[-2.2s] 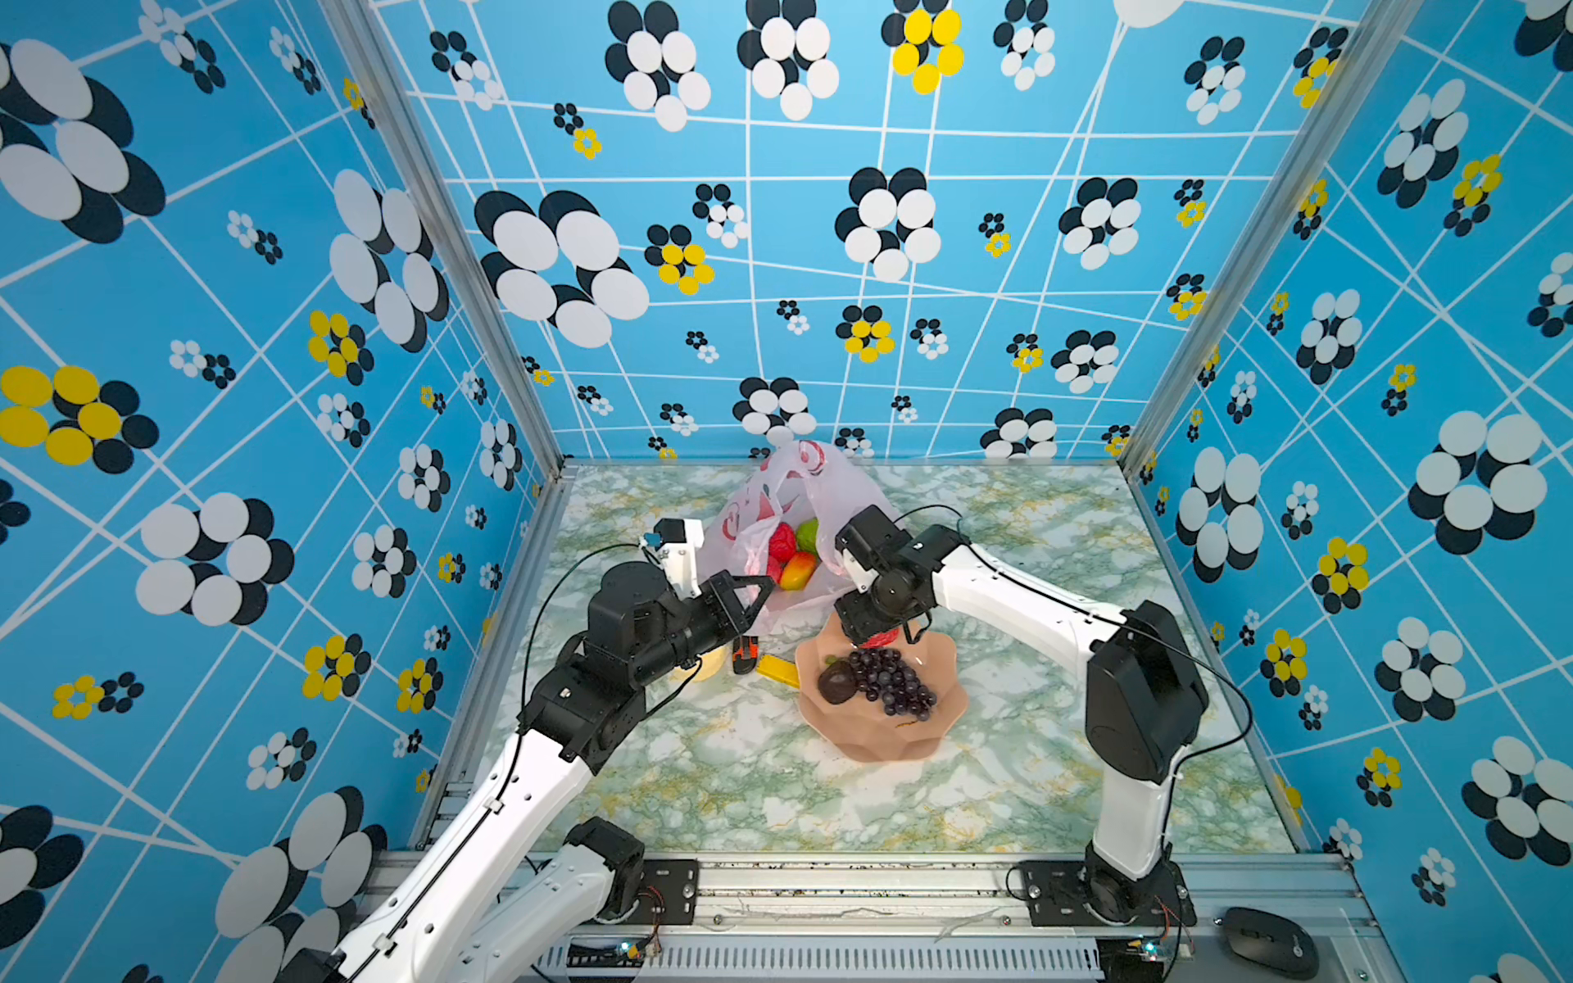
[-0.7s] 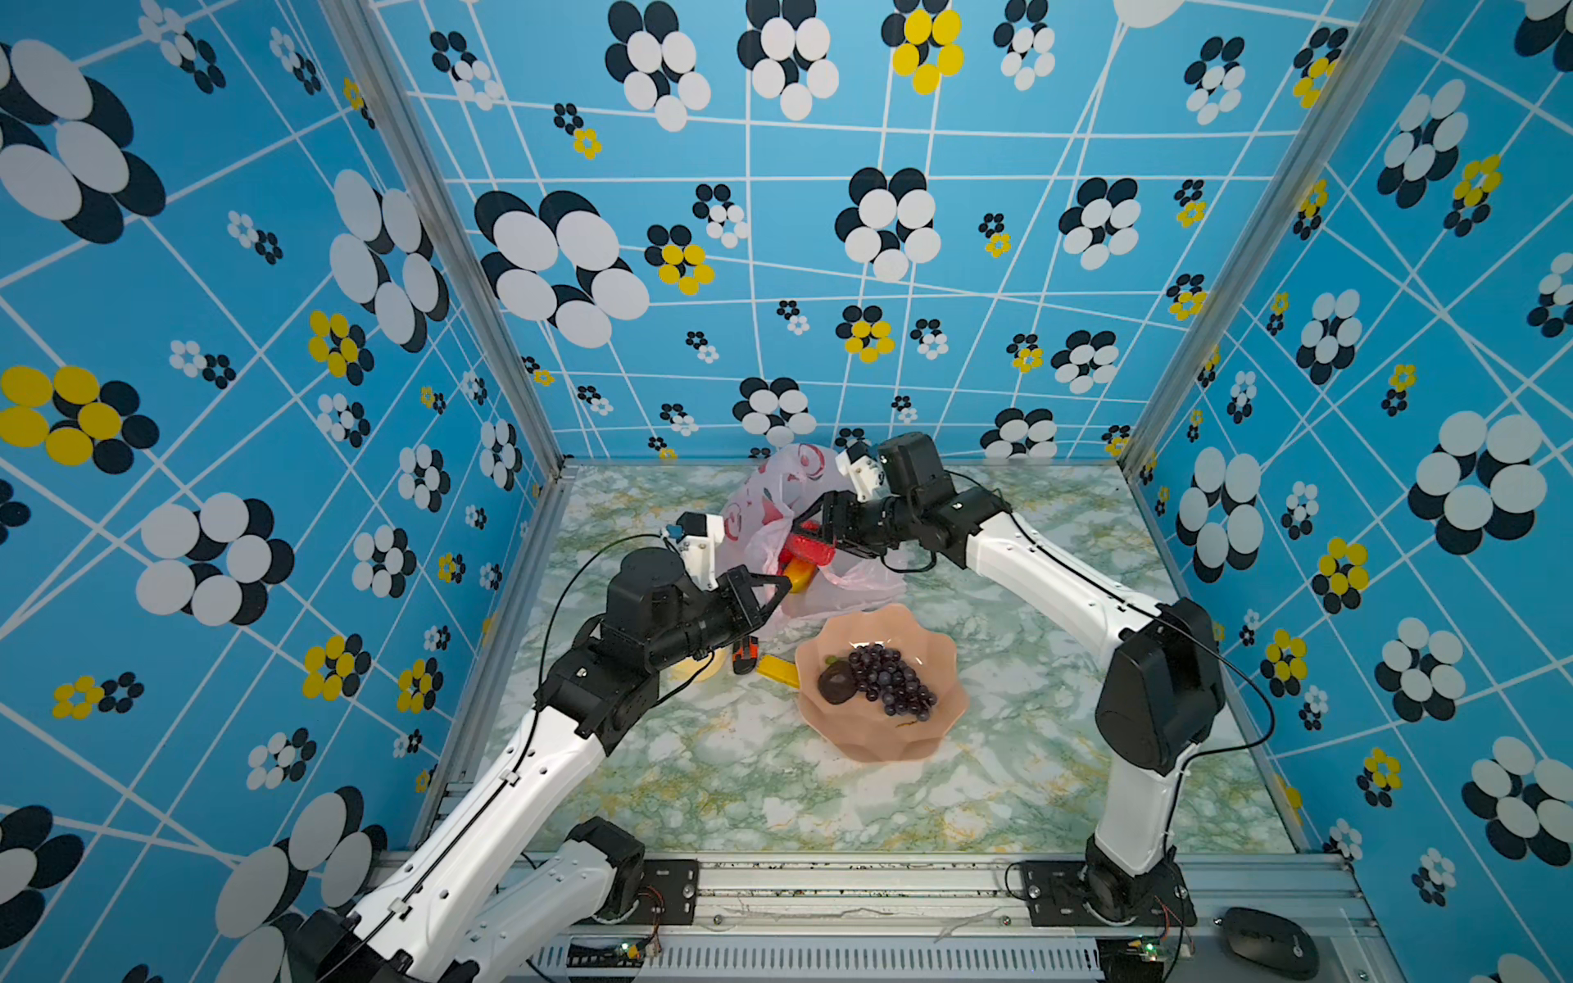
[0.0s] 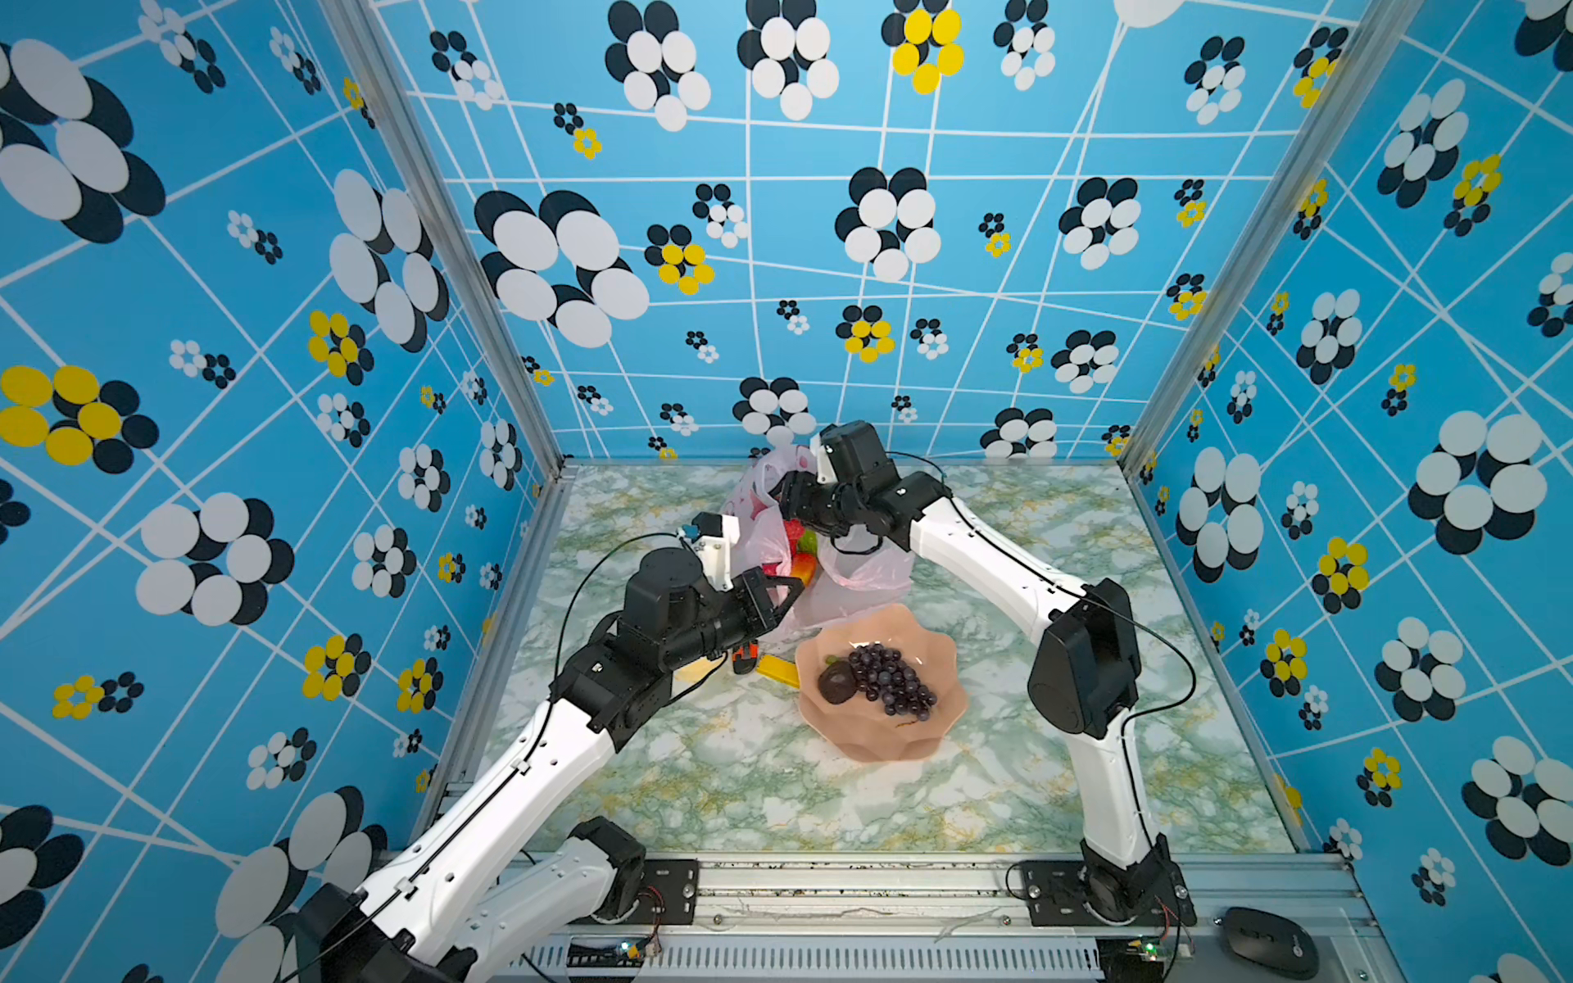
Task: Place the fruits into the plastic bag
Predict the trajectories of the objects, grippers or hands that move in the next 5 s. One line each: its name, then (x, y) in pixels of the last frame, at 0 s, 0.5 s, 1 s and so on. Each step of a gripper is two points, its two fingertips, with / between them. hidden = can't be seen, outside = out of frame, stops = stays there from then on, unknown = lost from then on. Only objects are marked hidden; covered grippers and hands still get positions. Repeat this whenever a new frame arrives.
red fruit: (796, 528) (843, 489) (808, 536) (790, 541) (791, 542) (796, 546) stops
robot's right gripper: (765, 501)/(796, 514) (833, 482)/(872, 486) (799, 540)/(836, 542) (741, 512)/(774, 517) (770, 488)/(815, 502) (769, 481)/(815, 495) (785, 467)/(827, 481) (827, 493)/(868, 503) (875, 597)/(924, 593) (837, 673)/(884, 641) (871, 723)/(848, 655)

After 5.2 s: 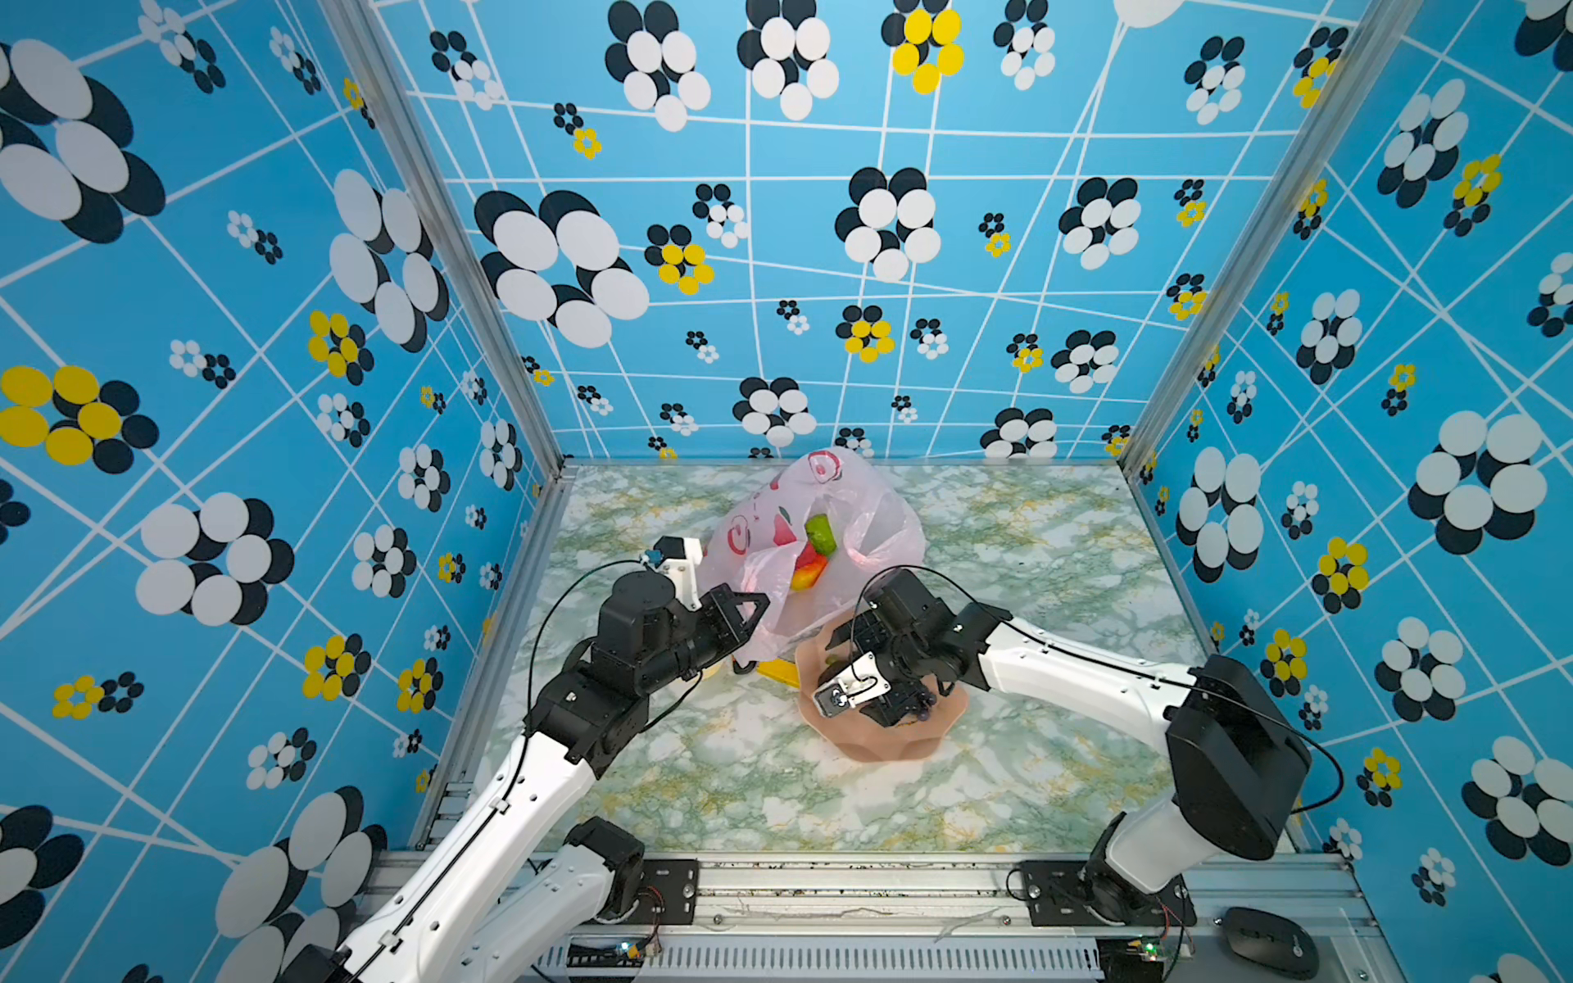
round dark brown fruit: (838, 683) hidden hidden hidden (876, 634) (924, 588) (901, 565) (848, 549) (797, 540) (786, 511) hidden
robot's right gripper: (861, 708)/(830, 649) (852, 703)/(824, 653) (843, 690)/(826, 658) (836, 672)/(826, 641) (860, 637)/(874, 605) (921, 584)/(943, 575) (905, 547)/(920, 558) (837, 531)/(846, 553) (787, 543)/(796, 566) (756, 465)/(776, 509) (778, 460)/(807, 498)

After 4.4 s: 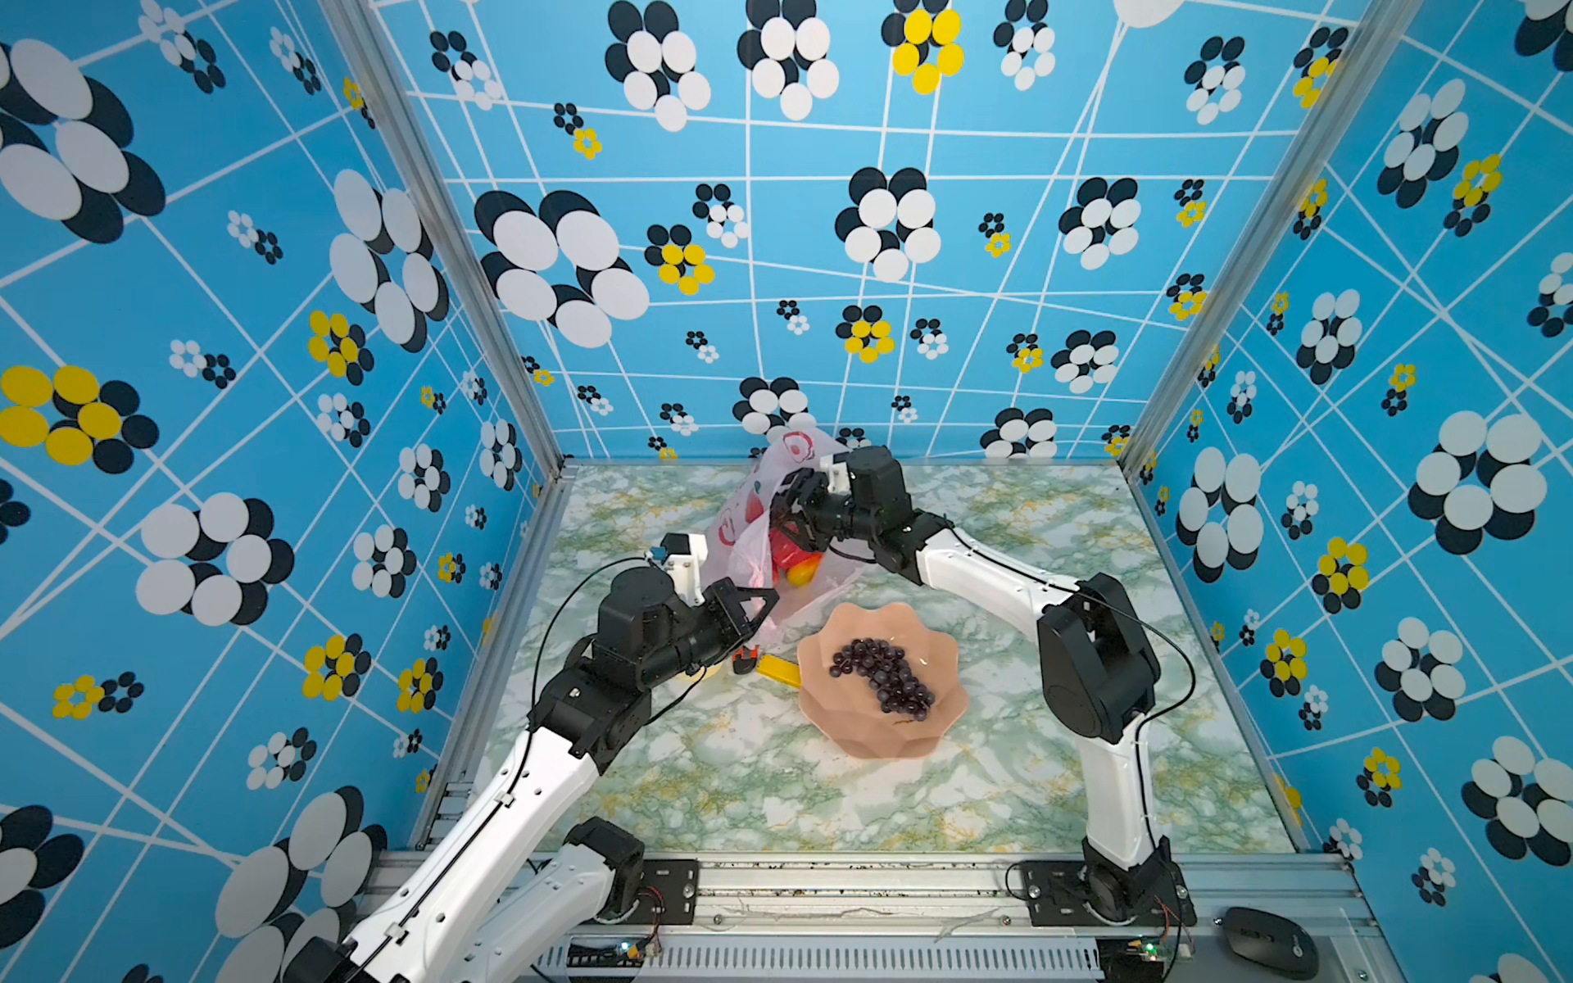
robot's right gripper: (758, 488)/(771, 519) (768, 466)/(794, 506) (833, 437)/(878, 455) (935, 541)/(989, 546) (920, 632)/(980, 629) (866, 662)/(919, 634) (869, 683)/(917, 649) (867, 692)/(913, 658) (870, 701)/(914, 669) (873, 695)/(912, 670) (876, 689)/(898, 677)

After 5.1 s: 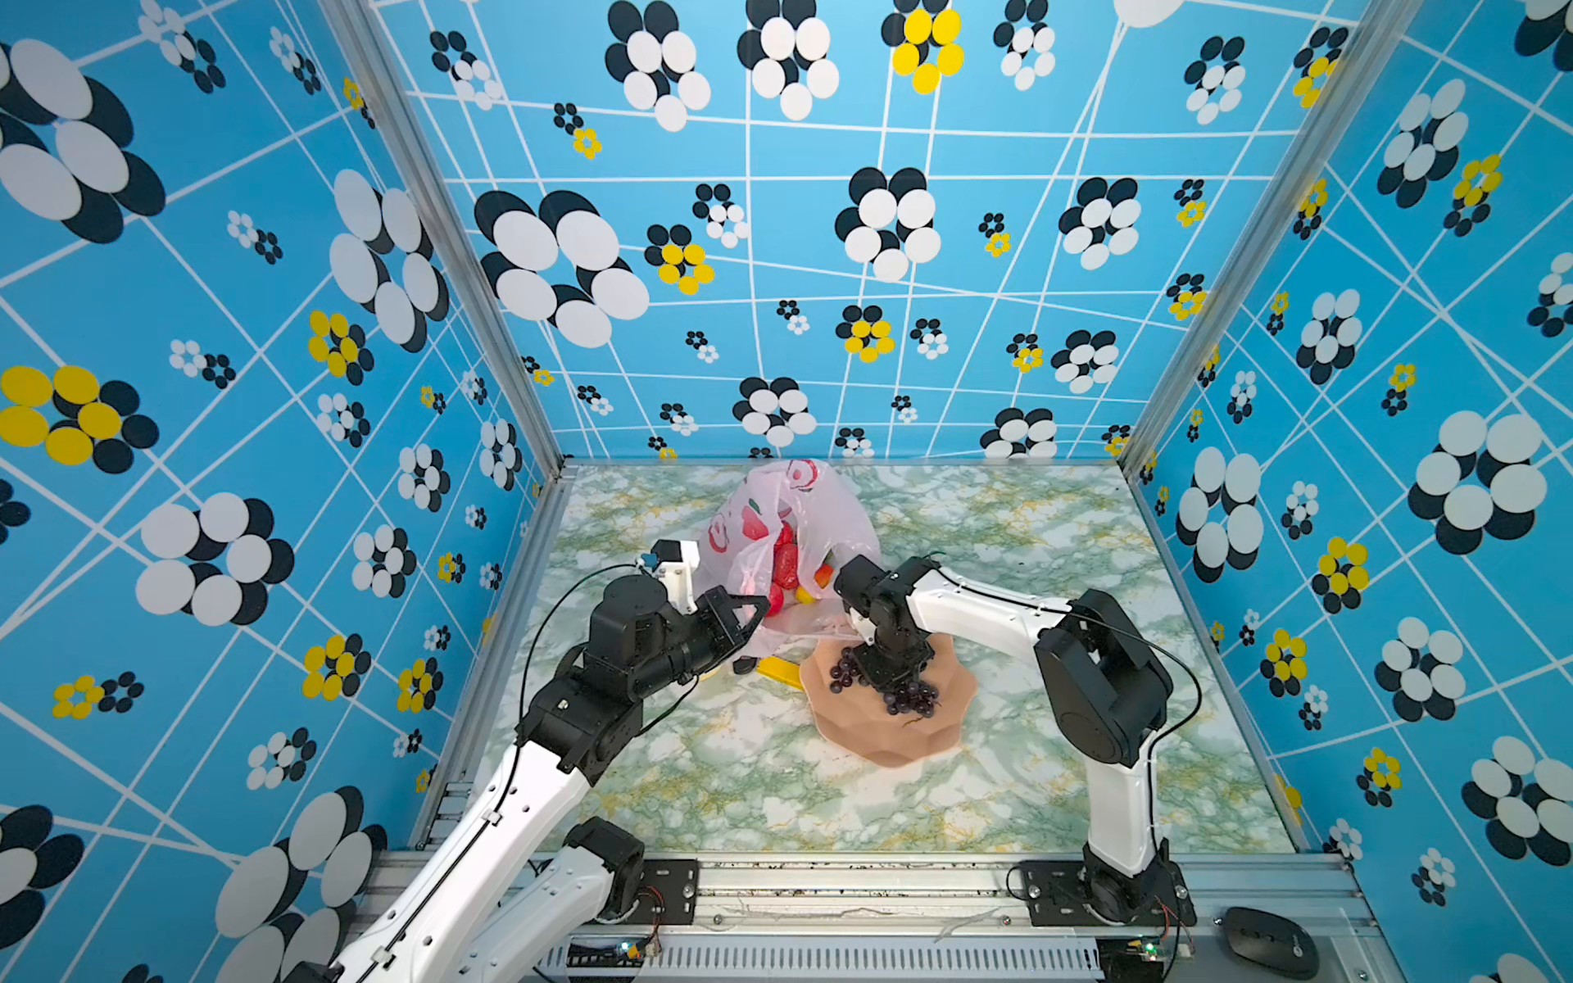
bunch of dark grapes: (887, 676) (892, 664) (899, 650) (903, 637) (890, 599) (855, 535) (805, 538) (793, 562) (823, 556) (798, 560) (788, 550)
robot's right gripper: (878, 688)/(896, 678) (879, 662)/(892, 656) (881, 644)/(892, 639) (889, 636)/(897, 633) (893, 600)/(900, 598) (847, 522)/(853, 521) (795, 523)/(799, 524) (779, 556)/(784, 558) (822, 542)/(826, 544) (758, 551)/(764, 551) (757, 560)/(763, 559)

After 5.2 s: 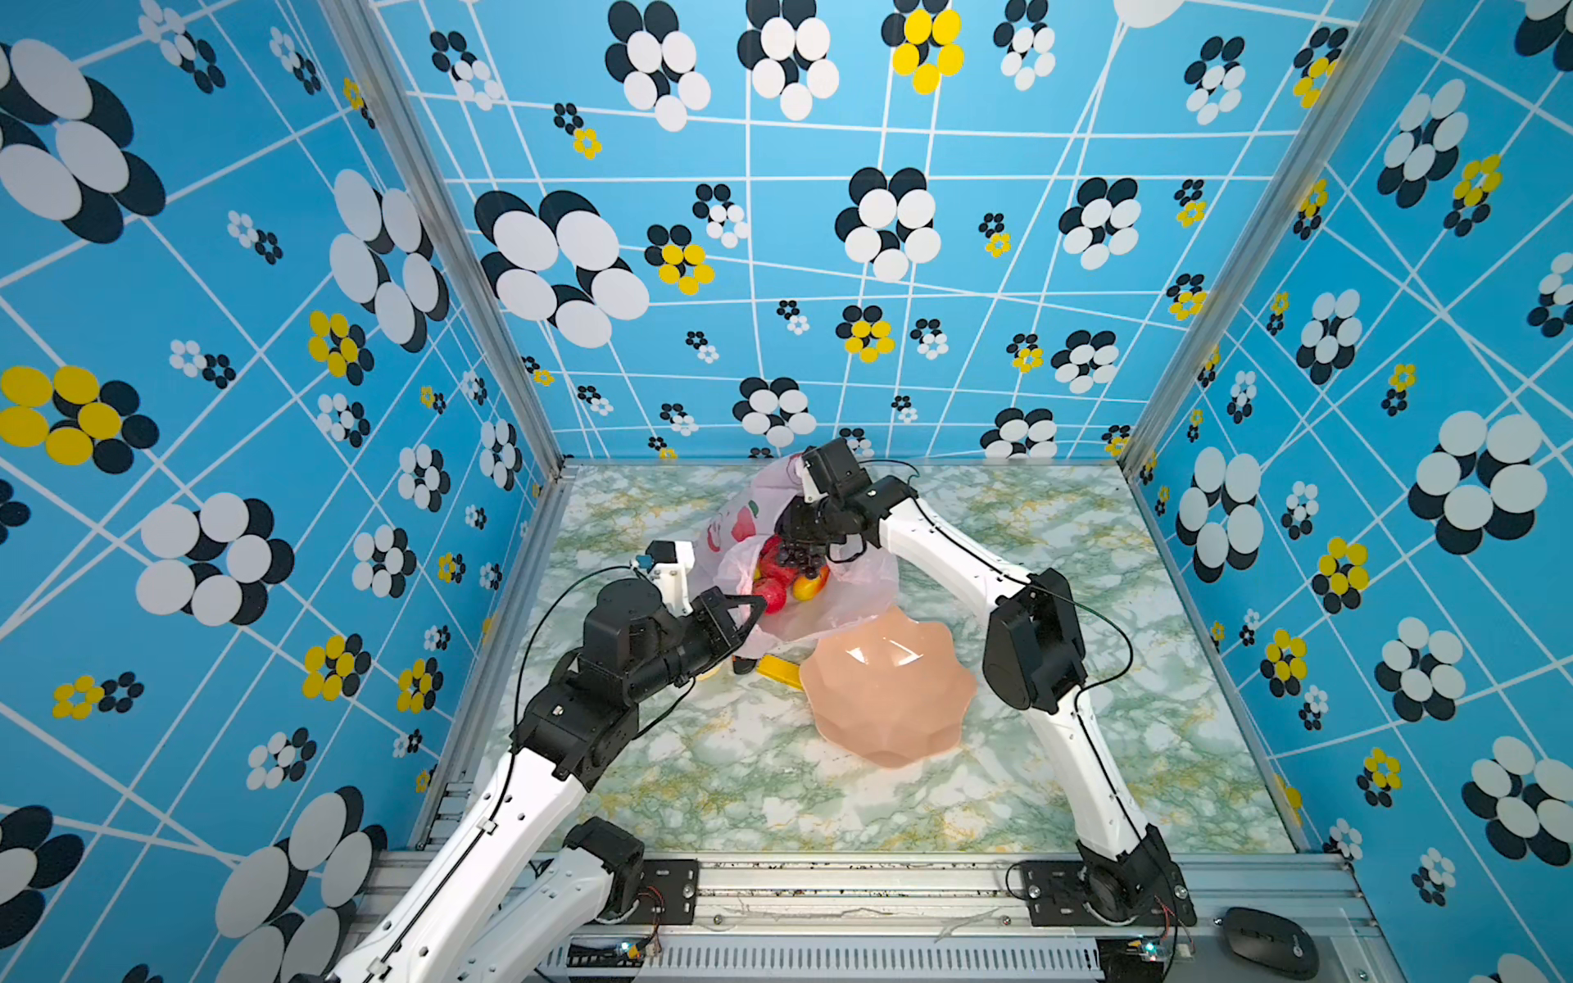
translucent pink plastic bag: (796, 550) (798, 550) (801, 550) (797, 550) (796, 552) (796, 555) (796, 555) (794, 551) (792, 537) (773, 485) (791, 430)
yellow-orange mango: (809, 582) (806, 584) (804, 585) (802, 585) (801, 585) (801, 585) (801, 585) (801, 585) (795, 585) (795, 574) (819, 519)
robot's left gripper: (765, 601)/(765, 601) (764, 600)/(764, 600) (765, 600)/(765, 600) (766, 602)/(766, 602) (766, 602)/(766, 602) (762, 606)/(762, 606) (761, 606)/(761, 606) (752, 611)/(752, 611) (749, 606)/(749, 606) (681, 395)/(681, 395) (686, 350)/(686, 350)
robot's right gripper: (780, 529)/(788, 530) (770, 528)/(809, 535) (759, 515)/(807, 521) (793, 573)/(845, 565) (786, 569)/(834, 545) (805, 609)/(851, 583) (835, 610)/(866, 588) (821, 546)/(822, 545) (829, 447)/(831, 447) (854, 327)/(854, 328) (888, 264)/(888, 265)

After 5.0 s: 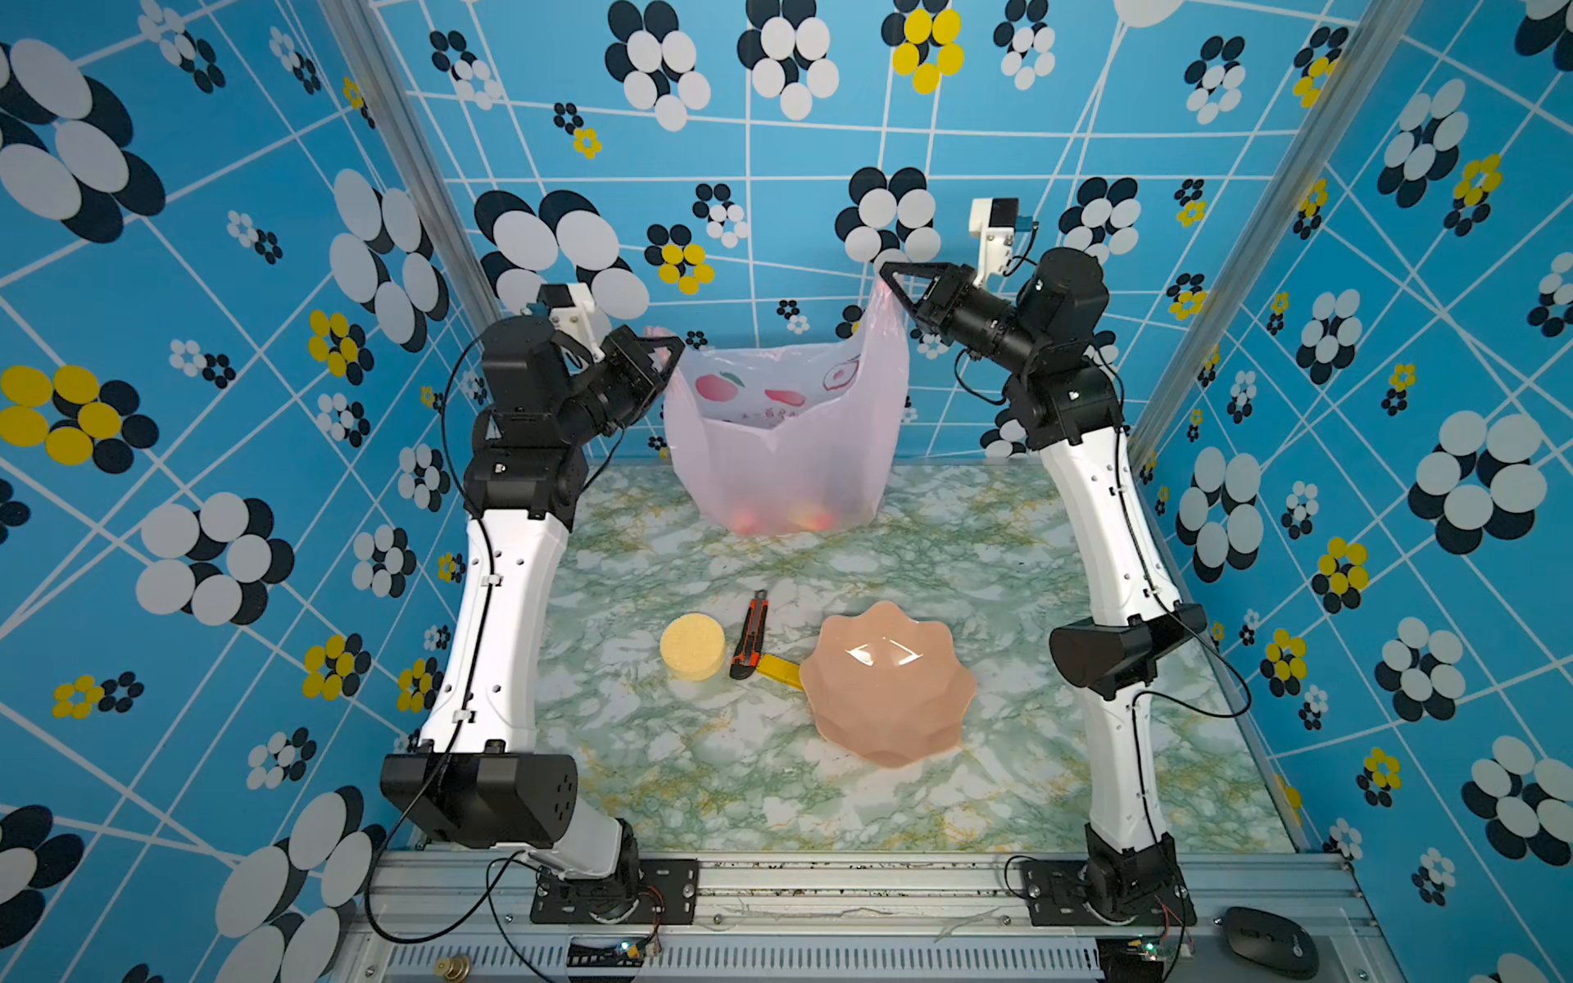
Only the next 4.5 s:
translucent pink plastic bag: (786, 430) (849, 436) (814, 455) (827, 425) (842, 475) (845, 454) (865, 488) (876, 512) stops
yellow-orange mango: (814, 519) (893, 528) (821, 543) (837, 509) (850, 568) hidden (877, 585) stops
robot's left gripper: (684, 344)/(684, 344) (707, 388)/(707, 388) (708, 321)/(708, 321) (724, 338)/(724, 338) (754, 351)/(754, 351) (773, 359)/(773, 359) (774, 377)/(786, 362) (762, 412)/(790, 387) (734, 457)/(773, 440) (664, 505)/(723, 490)
robot's right gripper: (885, 268)/(886, 269) (928, 235)/(929, 236) (919, 276)/(919, 277) (931, 282)/(931, 282) (940, 311)/(940, 312) (956, 328)/(956, 329) (976, 334)/(979, 346) (978, 359)/(991, 385) (988, 438)/(1024, 470) (1008, 485)/(1054, 507)

